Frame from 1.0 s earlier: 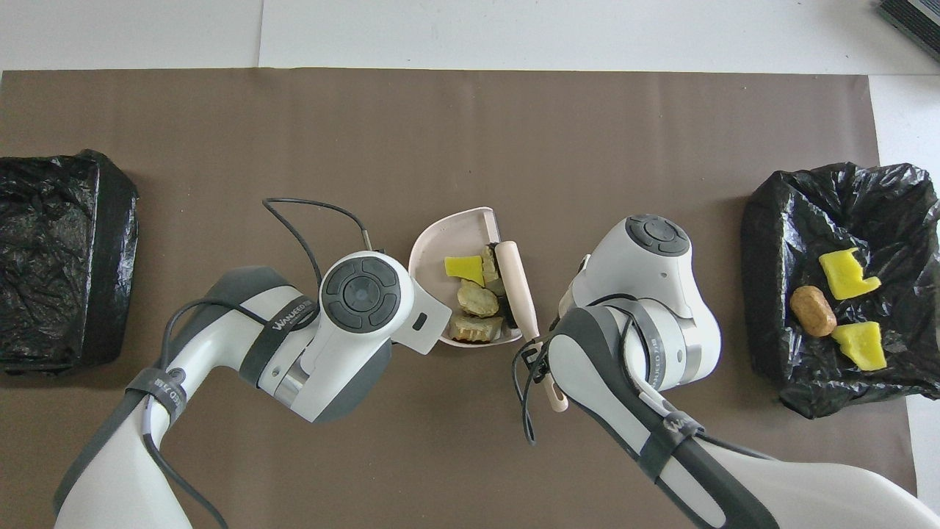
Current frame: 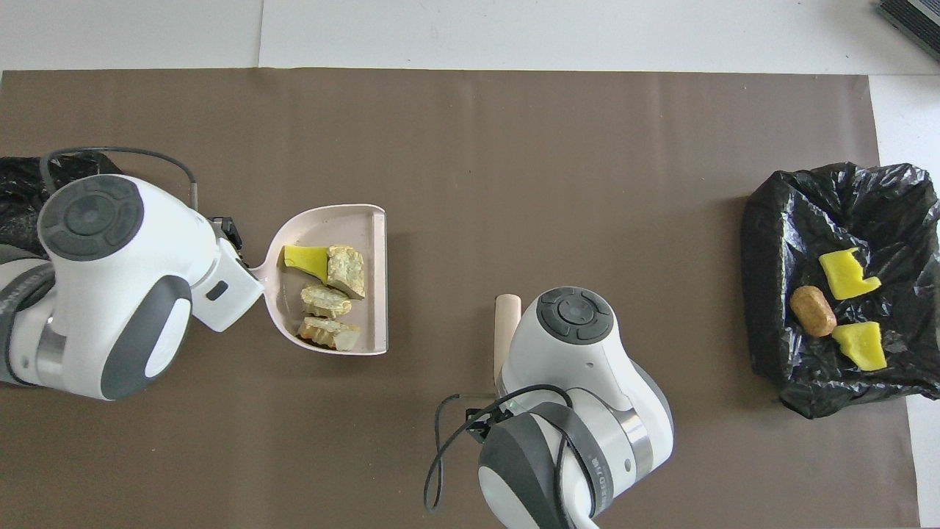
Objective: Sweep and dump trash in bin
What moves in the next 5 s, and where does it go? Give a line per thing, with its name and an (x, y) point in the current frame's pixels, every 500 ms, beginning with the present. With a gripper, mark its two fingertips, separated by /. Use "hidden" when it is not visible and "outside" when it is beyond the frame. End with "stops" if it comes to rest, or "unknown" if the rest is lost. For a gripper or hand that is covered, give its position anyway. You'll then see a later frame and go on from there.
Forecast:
pale pink dustpan: (320, 279) (158, 273) (43, 270) (6, 279) hidden hidden (9, 247) (107, 234) (284, 211) (429, 191) (482, 188)
beige hand brush: (507, 388) (500, 430) (502, 443) (506, 439) stops
yellow sponge piece: (305, 260) (140, 257) (50, 253) hidden hidden hidden hidden hidden hidden hidden hidden
bread piece: (347, 270) (186, 263) (100, 253) hidden hidden (16, 251) hidden hidden hidden (16, 251) (16, 251)
bread piece: (326, 301) (167, 299) (85, 292) hidden hidden (30, 322) (40, 336) hidden hidden (40, 336) (40, 336)
bread piece: (329, 334) (175, 333) (60, 321) (6, 316) hidden (2, 342) stops
robot's left gripper: (238, 288)/(238, 267) (50, 297)/(48, 275) outside outside outside outside outside (22, 269)/(11, 249) (262, 265)/(245, 253) (425, 258)/(406, 254) (488, 248)/(470, 247)
robot's right gripper: (512, 447)/(496, 447) (502, 493)/(486, 494) (515, 501)/(499, 502) (525, 488)/(494, 488) (543, 435)/(483, 432) (607, 357)/(540, 349) (695, 296)/(624, 301) (834, 252)/(761, 260) (880, 266)/(805, 270) (883, 265)/(808, 269) (912, 269)/(834, 272)

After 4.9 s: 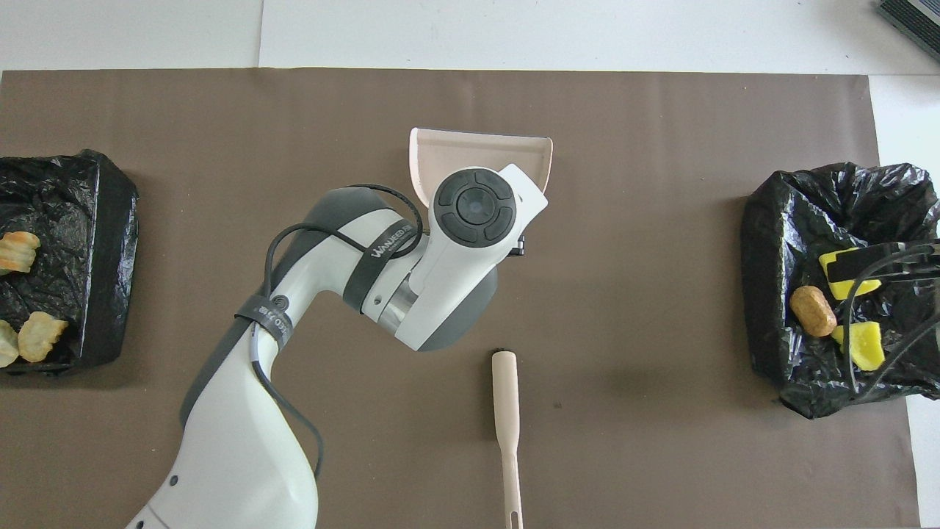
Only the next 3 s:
pale pink dustpan: (480, 187) (496, 197) stops
robot's left gripper: (481, 248)/(462, 247) (503, 247)/(485, 246) (515, 243)/(472, 243) (435, 227)/(373, 227) (223, 232)/(143, 227) (79, 257)/outside (66, 230)/outside
robot's right gripper: (911, 269)/(834, 272) (926, 267)/(846, 269) stops

